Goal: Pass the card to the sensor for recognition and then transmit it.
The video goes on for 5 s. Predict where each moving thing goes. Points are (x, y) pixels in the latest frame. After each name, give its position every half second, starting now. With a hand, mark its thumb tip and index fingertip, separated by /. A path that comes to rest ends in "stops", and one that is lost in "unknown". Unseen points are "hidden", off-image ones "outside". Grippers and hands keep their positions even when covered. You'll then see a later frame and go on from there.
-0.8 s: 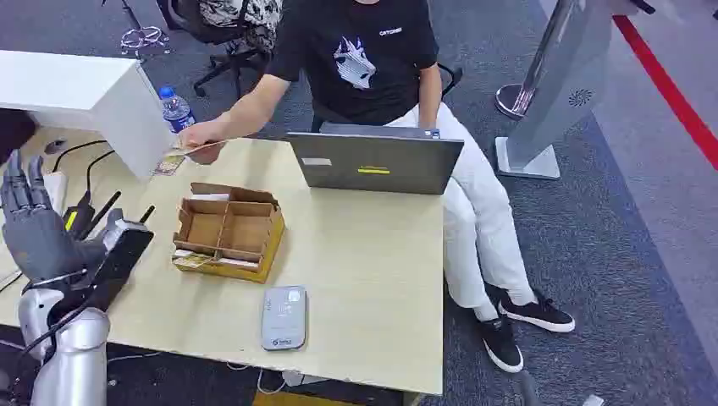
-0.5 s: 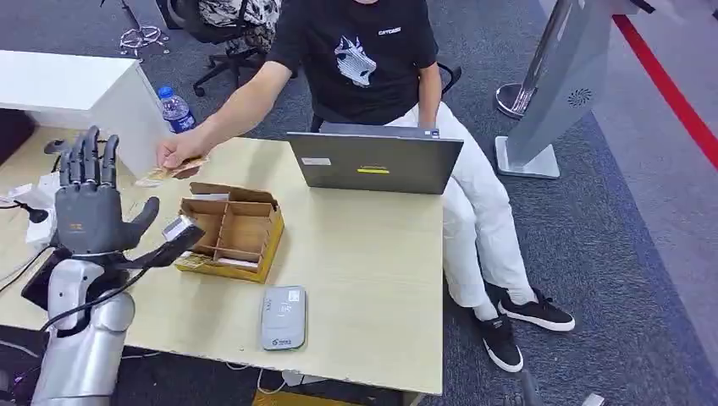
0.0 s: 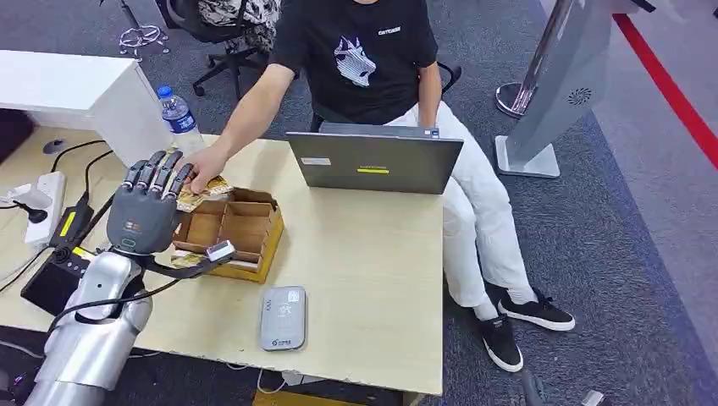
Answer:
yellow printed card: (202, 193) (209, 202) (225, 217) (267, 254) (275, 276) (280, 291) (281, 294) (271, 277) (251, 232) (235, 199) (256, 156)
left robot hand: (179, 210)/(188, 166) (193, 220)/(200, 195) (214, 234)/(221, 225) (257, 264)/(267, 256) (266, 281)/(275, 272) (272, 293)/(282, 284) (272, 297)/(282, 289) (262, 280)/(269, 272) (241, 238)/(242, 228) (227, 211)/(224, 197) (243, 247)/(243, 198)
human hand on the left: (196, 188)/(183, 185) (204, 183)/(192, 186) (212, 191)/(200, 199) (225, 228)/(209, 240) (248, 179)/(233, 187) (266, 154)/(252, 160) (274, 162)/(261, 168) (269, 168)/(255, 175) (255, 186)/(240, 192) (239, 189)/(224, 193) (261, 151)/(246, 153)

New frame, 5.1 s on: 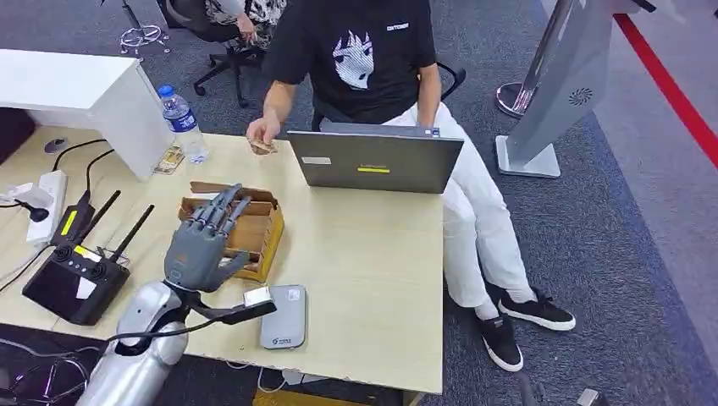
yellow printed card: (261, 146) (260, 161) (273, 170) (280, 174) stops
yellow printed card: hidden (193, 260) (193, 260) (193, 260) hidden hidden hidden (212, 214) (202, 204) (201, 233) (200, 250)
left robot hand: (247, 256)/(248, 199) (255, 292)/(278, 242) (249, 292)/(275, 242) (238, 288)/(262, 236) (230, 282)/(249, 238) (224, 270)/(236, 245) (217, 250)/(221, 238) (204, 220)/(206, 208) (196, 200)/(196, 186) outside outside
human hand on the left: (267, 142)/(252, 145) (261, 153)/(248, 157) (272, 161)/(261, 170) (277, 169)/(267, 175) (272, 166)/(264, 172) (269, 164)/(263, 169) (252, 158)/(244, 167) (216, 162)/(211, 177) (209, 194)/(208, 206) (229, 229)/(217, 235) (247, 220)/(228, 233)

